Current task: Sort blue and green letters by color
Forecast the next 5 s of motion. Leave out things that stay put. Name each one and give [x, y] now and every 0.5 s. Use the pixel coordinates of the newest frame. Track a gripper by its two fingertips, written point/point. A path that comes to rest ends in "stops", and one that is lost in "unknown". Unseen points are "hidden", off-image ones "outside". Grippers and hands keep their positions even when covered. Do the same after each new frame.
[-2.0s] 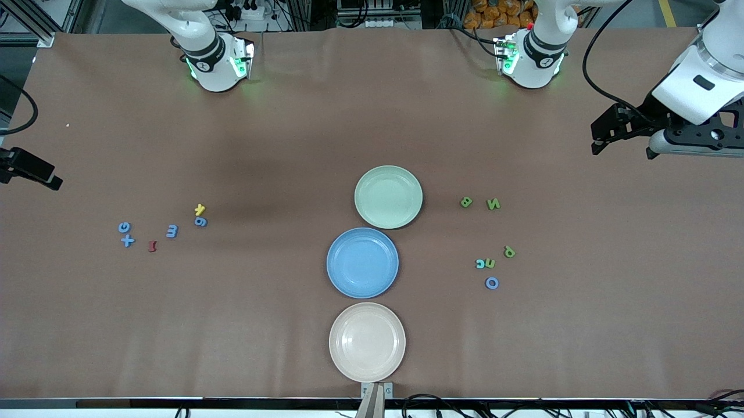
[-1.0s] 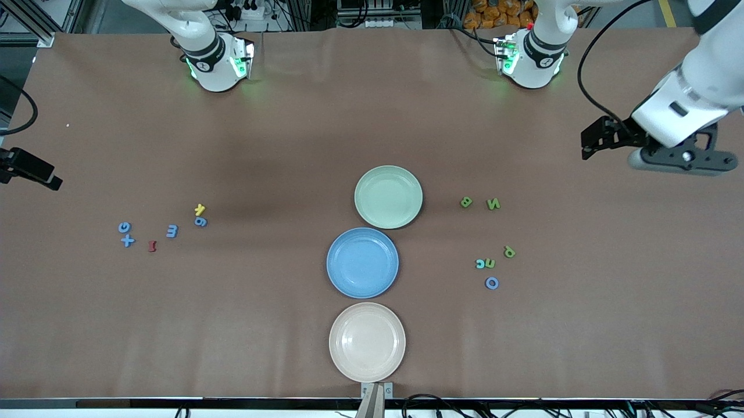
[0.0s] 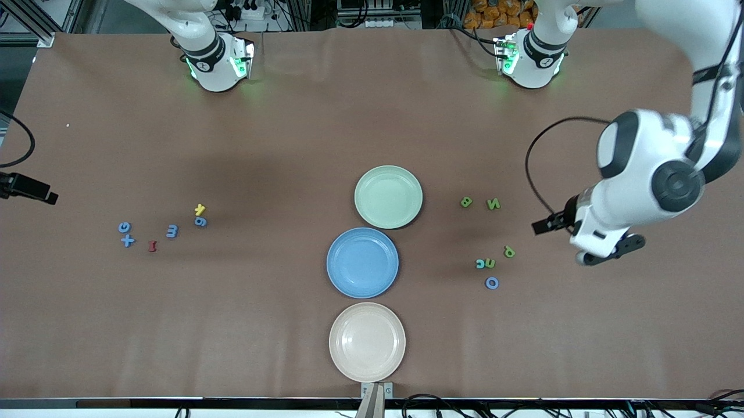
blue letter G: [124, 228] [124, 228] [124, 228] [124, 228] [124, 228] [124, 228] [127, 229] [148, 241] [170, 252] [220, 264] [283, 273]
robot's left gripper: [538, 227]/[572, 215] [519, 254]/[545, 235] [516, 265]/[535, 240] [503, 262]/[519, 236] [505, 264]/[521, 239] [503, 268]/[518, 243] [503, 268]/[517, 244] [502, 268]/[516, 243] [501, 267]/[515, 243] [505, 262]/[510, 254] [506, 263]/[510, 255]
robot's right gripper: [13, 194]/[55, 200] [37, 220]/[75, 218] [86, 222]/[119, 214] [101, 231]/[131, 219] [107, 230]/[136, 217] [117, 231]/[133, 224] [117, 231]/[128, 226] [117, 234]/[128, 231] [157, 249]/[169, 251] [220, 265]/[230, 268] [284, 271]/[294, 275]

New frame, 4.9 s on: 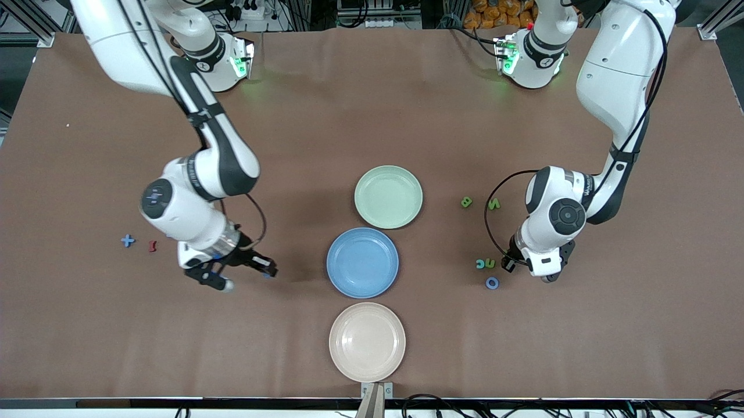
blue letter G: [266, 273] [322, 274] [352, 271] stops
robot's left gripper: [506, 262]/[510, 254] [496, 263]/[501, 256] [458, 238]/[464, 232] [416, 209]/[423, 204] [392, 189]/[402, 183] [394, 204]/[418, 187] [433, 236]/[453, 214] [469, 252]/[487, 228] [493, 258]/[514, 237] [484, 256]/[506, 236] [480, 262]/[503, 242]
robot's right gripper: [266, 270]/[276, 273] [322, 273]/[332, 276] [346, 263]/[357, 269] [317, 270]/[343, 282] [243, 288]/[272, 295] [169, 281]/[200, 286] [131, 255]/[162, 259] [146, 242]/[175, 247] [151, 233]/[179, 238] [157, 227]/[184, 232] [167, 229]/[179, 231]

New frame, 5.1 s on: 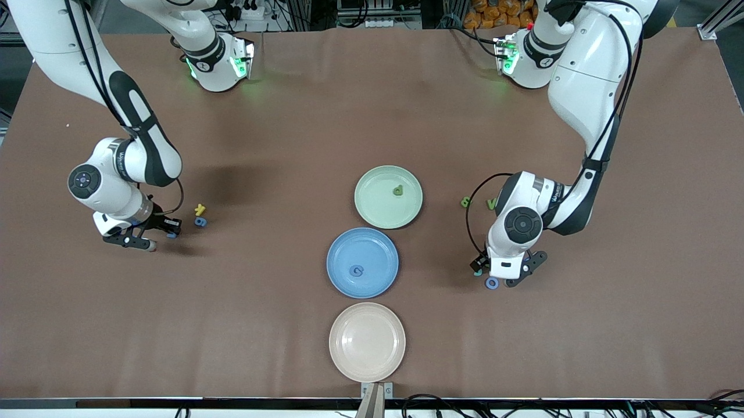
blue letter E: [172, 231] [172, 238] [188, 254] [235, 266] [281, 277] [327, 264] [348, 257] stops
robot's left gripper: [480, 264]/[502, 245] [483, 268]/[509, 254] [477, 264]/[508, 258] [482, 257]/[513, 263] [479, 254]/[510, 263] [476, 256]/[507, 265] [477, 259]/[507, 268] [474, 260]/[497, 265] [477, 261]/[486, 264] [475, 262]/[483, 263] [459, 254]/[468, 254]
robot's right gripper: [169, 230]/[177, 231] [168, 234]/[176, 235] [184, 249]/[191, 251] [229, 264]/[237, 267] [280, 273]/[288, 276] [326, 260]/[335, 262] [342, 253]/[355, 256] [316, 254]/[347, 258] [258, 266]/[291, 259] [199, 257]/[230, 243] [178, 242]/[207, 227]

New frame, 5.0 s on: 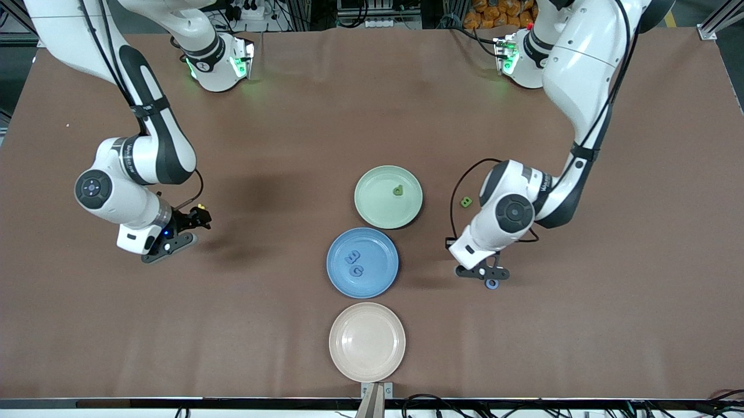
blue lowercase letter g: hidden [200, 222] [200, 222] [200, 222] [200, 222] [200, 222] [203, 232] [221, 244] [257, 260] [297, 268] [323, 265]
robot's left gripper: [457, 252]/[466, 253] [414, 221]/[423, 220] [384, 194]/[393, 192] [378, 192]/[403, 186] [402, 192]/[431, 187] [443, 197]/[471, 187] [454, 208]/[477, 192] stops
robot's right gripper: [178, 241]/[207, 226] [179, 233]/[207, 219] [182, 227]/[209, 213] [184, 225]/[211, 212] [192, 224]/[205, 218] [193, 224]/[203, 220] [195, 231]/[205, 228] [214, 240]/[225, 239] [254, 258]/[265, 259] [294, 266]/[304, 267] [331, 261]/[341, 261]

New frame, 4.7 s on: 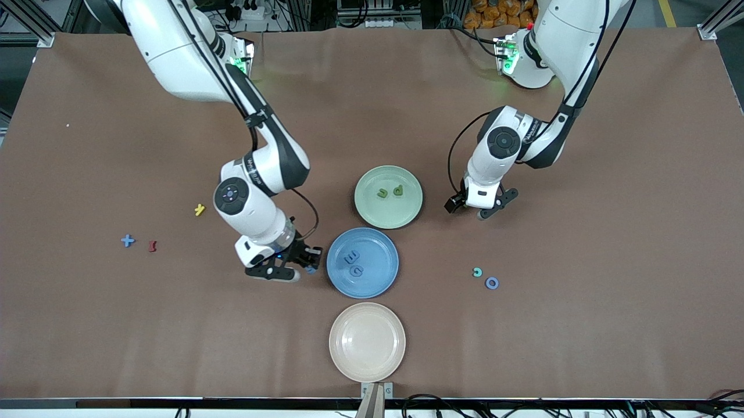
blue lowercase letter g: [310, 268] [329, 264] [348, 260] [354, 260] stops
green capital letter B: [466, 202] hidden hidden hidden hidden hidden [398, 191] [378, 180] [373, 188] stops
robot's left gripper: [452, 210]/[473, 195] [457, 211]/[472, 200] [460, 211]/[468, 205] [459, 212]/[467, 206] [449, 215]/[458, 209] [424, 211]/[434, 205] [394, 196]/[404, 191] [376, 179]/[386, 175] [371, 181]/[395, 171] [394, 194]/[421, 181] [430, 214]/[458, 200]
robot's right gripper: [307, 265]/[317, 266] [340, 257]/[350, 257] [338, 254]/[362, 255] [302, 262]/[333, 260] [229, 275]/[261, 268] [165, 272]/[195, 259] [119, 254]/[148, 237] [98, 245]/[127, 228] [102, 244]/[130, 226] [107, 242]/[134, 223] [112, 244]/[139, 225]

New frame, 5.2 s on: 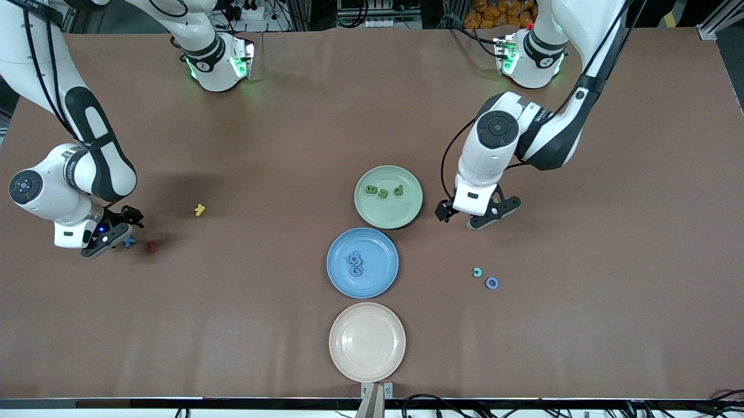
blue letter X: [128, 240] [128, 240] [133, 243] [143, 249] [166, 258] [209, 265] [261, 268] [307, 267] [336, 263] [351, 262] [365, 261]
robot's left gripper: [446, 220]/[474, 205] [466, 219]/[495, 204] [482, 216]/[512, 202] [491, 205]/[522, 196] [482, 203]/[511, 197] [477, 204]/[505, 198] [477, 203]/[506, 198] [477, 202]/[505, 198] [483, 204]/[496, 202] [485, 208]/[495, 207] [484, 221]/[495, 219]
robot's right gripper: [114, 244]/[140, 226] [123, 242]/[138, 232] [129, 243]/[137, 237] [133, 249]/[142, 243] [163, 258]/[172, 255] [205, 262]/[215, 260] [257, 265]/[267, 265] [306, 263]/[315, 263] [335, 259]/[344, 259] [350, 252]/[363, 254] [325, 254]/[354, 258]

